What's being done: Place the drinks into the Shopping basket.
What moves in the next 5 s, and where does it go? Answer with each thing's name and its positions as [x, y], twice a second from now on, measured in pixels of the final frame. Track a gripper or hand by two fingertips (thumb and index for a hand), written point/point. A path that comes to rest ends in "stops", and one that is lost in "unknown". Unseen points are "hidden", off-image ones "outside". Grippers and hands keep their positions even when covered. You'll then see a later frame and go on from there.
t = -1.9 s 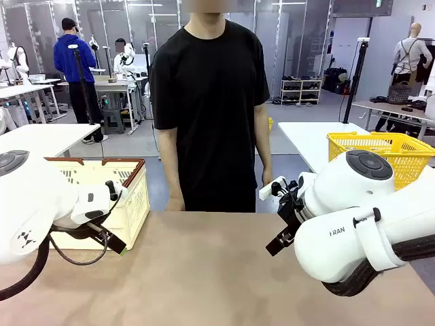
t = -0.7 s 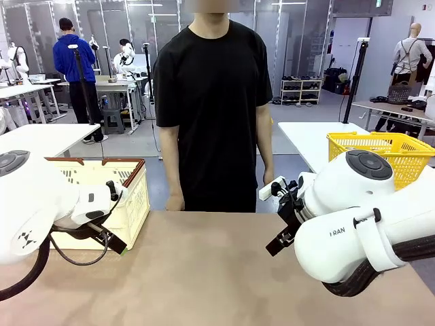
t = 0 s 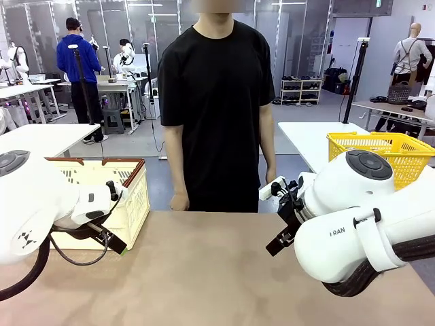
green soda can: hidden hidden hidden hidden hidden hidden hidden hidden hidden [351, 111] [288, 151]
hand on the left: [188, 209]/[182, 215] [188, 209]/[182, 215] [189, 209]/[183, 215] [194, 211]/[188, 217] [205, 212]/[199, 218] [217, 214]/[211, 219] [260, 186]/[259, 193] [303, 159]/[307, 166] [358, 148]/[362, 156] [359, 115]/[364, 122] [293, 145]/[290, 160]
hand on the right: [267, 183]/[270, 192] [267, 183]/[270, 192] [266, 185]/[268, 193] [265, 186]/[267, 194] outside outside outside [279, 178]/[279, 184] outside outside outside
robot's left gripper: [123, 251]/[101, 236] [123, 249]/[101, 235] [135, 231]/[106, 223] [151, 219]/[118, 216] [157, 216]/[123, 215] [153, 215]/[119, 213] [130, 220]/[97, 214] [103, 232]/[70, 228] [89, 241]/[56, 239] stops
robot's right gripper: [294, 234]/[270, 251] [297, 231]/[273, 248] [297, 222]/[265, 233] [289, 209]/[252, 213] [288, 208]/[250, 211] [289, 207]/[251, 210] [300, 208]/[265, 214] [325, 222]/[290, 224] [338, 235]/[303, 233] stops

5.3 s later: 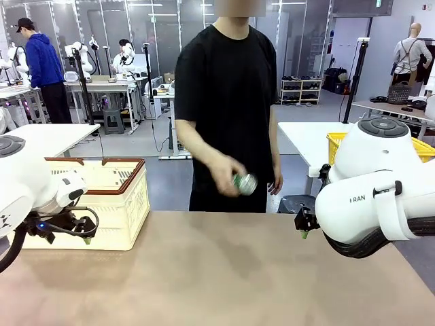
green soda can: [241, 181] [215, 247] [214, 269] stops
green soda can: hidden hidden hidden hidden hidden hidden hidden hidden hidden [337, 121] [303, 144]
hand on the left: [245, 173]/[237, 194] [221, 237]/[213, 256] [223, 251]/[217, 268] [236, 206]/[231, 210] [227, 207]/[223, 213] [217, 206]/[213, 212] [207, 206]/[203, 212] outside outside outside outside
hand on the right: [272, 185]/[271, 194] [261, 182]/[261, 189] [259, 179]/[259, 185] [273, 179]/[273, 187] [280, 174]/[281, 182] [344, 135]/[355, 132] [345, 141]/[355, 142] [347, 138]/[358, 138] [346, 129]/[358, 119] [339, 116]/[347, 118] [307, 140]/[314, 150]
robot's left gripper: [87, 241]/[54, 240] [87, 241]/[54, 240] [87, 241]/[54, 240] [99, 245]/[68, 239] [133, 260]/[113, 239] [159, 254]/[147, 228] [157, 257]/[145, 230] [178, 258]/[179, 228] [201, 264]/[214, 237] [200, 264]/[219, 242] [205, 274]/[225, 253]

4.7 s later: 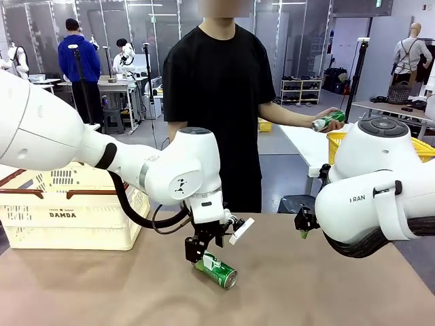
green soda can: [214, 269] [214, 269] [214, 269] [214, 270] [211, 262] [199, 238] [186, 224] [185, 222] [171, 190] [128, 161] [94, 156]
green soda can: [329, 121] [285, 160] [265, 170] [249, 177] [243, 178] [244, 176] [255, 175] [268, 176] [280, 178] [282, 183] [273, 185]
hand on the left: outside outside outside outside outside outside [175, 210]/[170, 216] outside [209, 206]/[205, 213] [203, 205]/[199, 211] [193, 205]/[188, 212]
hand on the right: [337, 109]/[343, 125] [287, 160]/[295, 167] [265, 173]/[272, 179] [249, 182]/[255, 186] [242, 183]/[249, 187] [243, 182]/[250, 185] [254, 180]/[261, 184] [268, 182]/[274, 185] [280, 184]/[286, 188] [282, 189]/[289, 192] [272, 190]/[280, 194]
robot's left gripper: [202, 266]/[222, 245] [205, 278]/[225, 258] [210, 276]/[223, 262] [214, 273]/[219, 267] [211, 277]/[220, 264] [202, 242]/[207, 228] [188, 232]/[194, 218] [190, 236]/[196, 222] [179, 204]/[187, 191] [133, 166]/[139, 156] [93, 162]/[99, 151]

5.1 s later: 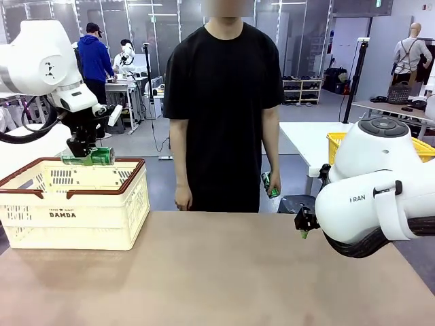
green soda can: [88, 156] [88, 159] [90, 168] [92, 184] [95, 199] [97, 212] [97, 219] [96, 222] stops
green soda can: [271, 185] [261, 183] [258, 183] [250, 179] [236, 167] [225, 169] [223, 171] [226, 173] [231, 175] [246, 174] [277, 180]
hand on the left: [190, 205]/[186, 212] [183, 207]/[179, 213] [188, 207]/[184, 213] [206, 195]/[204, 202] [224, 167]/[231, 178] [220, 163]/[229, 173] [218, 165]/[228, 174] [222, 167]/[231, 175] [226, 168]/[236, 177] [242, 168]/[251, 176] [272, 173]/[280, 183]
hand on the right: [270, 190]/[278, 194] [260, 189]/[269, 192] [257, 187]/[266, 190] [249, 179]/[259, 185] [238, 160]/[246, 174] [239, 172]/[242, 183] [241, 179]/[243, 188] [244, 180]/[244, 188] [245, 180]/[245, 187] [262, 183]/[263, 192] [283, 181]/[283, 190]
robot's left gripper: [90, 163]/[96, 153] [90, 167]/[96, 156] [91, 177]/[97, 167] [91, 191]/[97, 182] [96, 205]/[103, 196] [98, 215]/[105, 206] [96, 224]/[103, 216] [94, 227]/[105, 214] stops

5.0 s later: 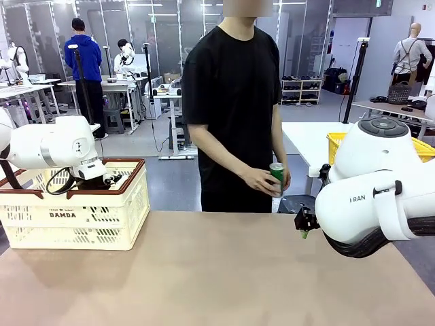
green soda can: [277, 180] [304, 205] [330, 231] [347, 246] stops
blue drink can: hidden hidden hidden hidden hidden hidden hidden hidden [308, 129] [253, 144] [232, 148]
hand on the left: [272, 173]/[280, 183] [294, 192]/[301, 203] [316, 210]/[322, 222] [298, 217]/[299, 226] [244, 209]/[239, 214] [227, 209]/[223, 214] [213, 207]/[209, 214] [210, 208]/[205, 214] [226, 181]/[227, 190] [242, 140]/[251, 153] [227, 142]/[234, 152]
hand on the right: [283, 181]/[283, 190] outside outside outside [305, 157]/[310, 160] [350, 136]/[362, 135] [361, 141]/[371, 143] [355, 129]/[363, 133] [310, 118]/[316, 129] [259, 134]/[269, 147] [239, 137]/[248, 150]
robot's left gripper: [94, 225]/[105, 212] [92, 206]/[103, 192] [80, 185]/[95, 166] [70, 224]/[92, 200] [55, 263]/[82, 236] stops
robot's right gripper: [340, 237]/[305, 235] [340, 237]/[305, 235] [340, 237]/[305, 235] [340, 237]/[305, 235] [340, 237]/[305, 235] [340, 235]/[305, 233] [361, 213]/[325, 214] [371, 216]/[338, 218] [368, 220]/[337, 222] [367, 224]/[335, 225] [364, 231]/[333, 232]

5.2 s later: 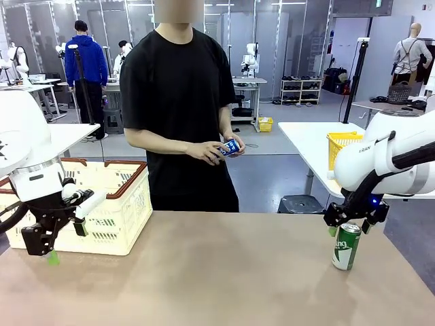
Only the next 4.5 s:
green soda can: [347, 246] [346, 246] [345, 246] [340, 242] [317, 224] [277, 223] [249, 235] [237, 245] [235, 249] [235, 249]
blue drink can: [224, 149] [222, 151] [219, 152] [217, 152] [219, 152] [223, 153] [231, 155] hidden hidden hidden
hand on the left: [222, 143]/[228, 151] [219, 144]/[225, 151] [216, 145]/[223, 152] [214, 146]/[222, 152] [216, 145]/[223, 151] [220, 146]/[226, 152] [228, 147]/[234, 153] [235, 149]/[241, 156] [240, 150]/[245, 158] [242, 150]/[248, 158]
hand on the right: [230, 138]/[239, 151] [230, 151]/[237, 163] [230, 165]/[234, 175] [232, 177]/[233, 186] [234, 180]/[235, 188] [237, 180]/[238, 188] outside outside outside outside
robot's right gripper: [363, 233]/[333, 234] [357, 236]/[338, 237] [349, 239]/[345, 239] [349, 233]/[329, 233] [325, 211]/[305, 213] [284, 210]/[265, 214] [254, 222]/[236, 227] [242, 232]/[225, 237] [244, 233]/[222, 240] [248, 229]/[221, 239]

